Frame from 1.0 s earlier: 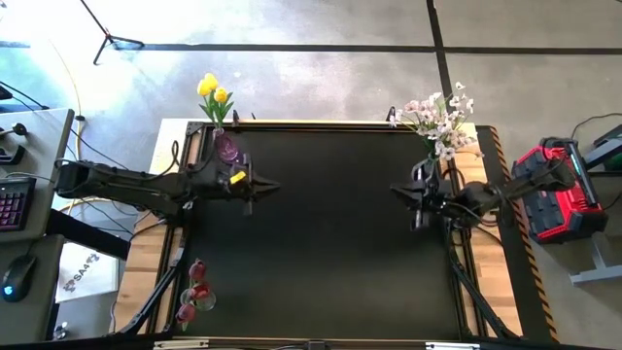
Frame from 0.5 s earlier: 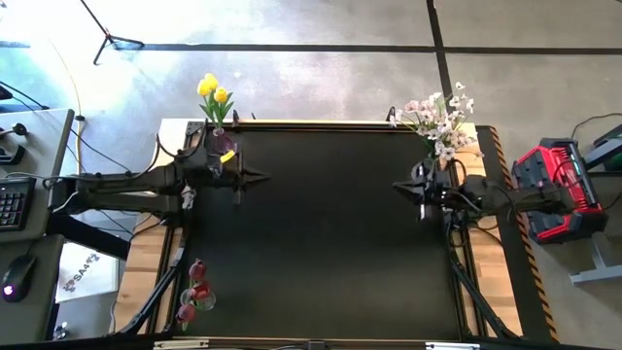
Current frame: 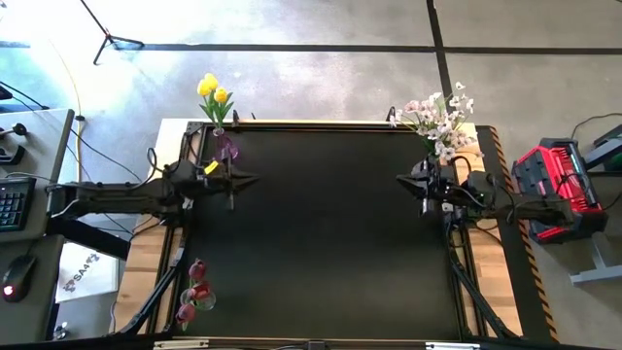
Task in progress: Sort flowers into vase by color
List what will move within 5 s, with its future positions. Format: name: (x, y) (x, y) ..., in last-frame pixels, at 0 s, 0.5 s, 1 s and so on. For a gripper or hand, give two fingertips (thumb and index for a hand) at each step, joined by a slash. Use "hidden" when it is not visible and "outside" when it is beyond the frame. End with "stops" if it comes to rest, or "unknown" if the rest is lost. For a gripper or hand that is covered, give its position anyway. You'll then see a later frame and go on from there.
left gripper: (259, 179)/(259, 177) (251, 183)/(251, 181) (244, 187)/(244, 185) (244, 192)/(244, 190) (244, 193)/(244, 192) (244, 193)/(244, 191) (245, 192)/(245, 190) stops
right gripper: (396, 176)/(396, 178) (393, 179)/(393, 181) (392, 181)/(392, 183) (394, 179)/(394, 182) (396, 179)/(396, 181) (392, 183)/(392, 185) (392, 185)/(392, 186) (391, 188)/(391, 191) stops

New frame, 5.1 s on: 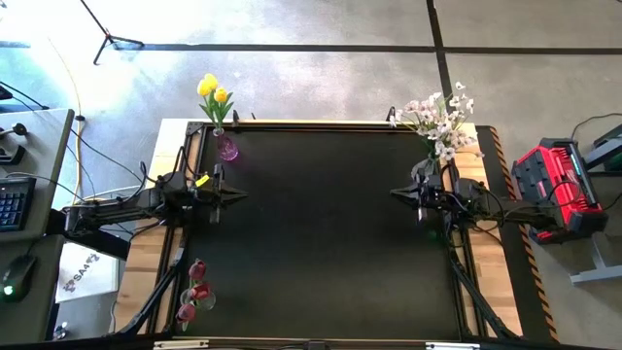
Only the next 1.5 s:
human hand: outside (22, 279)/(14, 260) (34, 285)/(14, 265) (35, 286)/(15, 265)

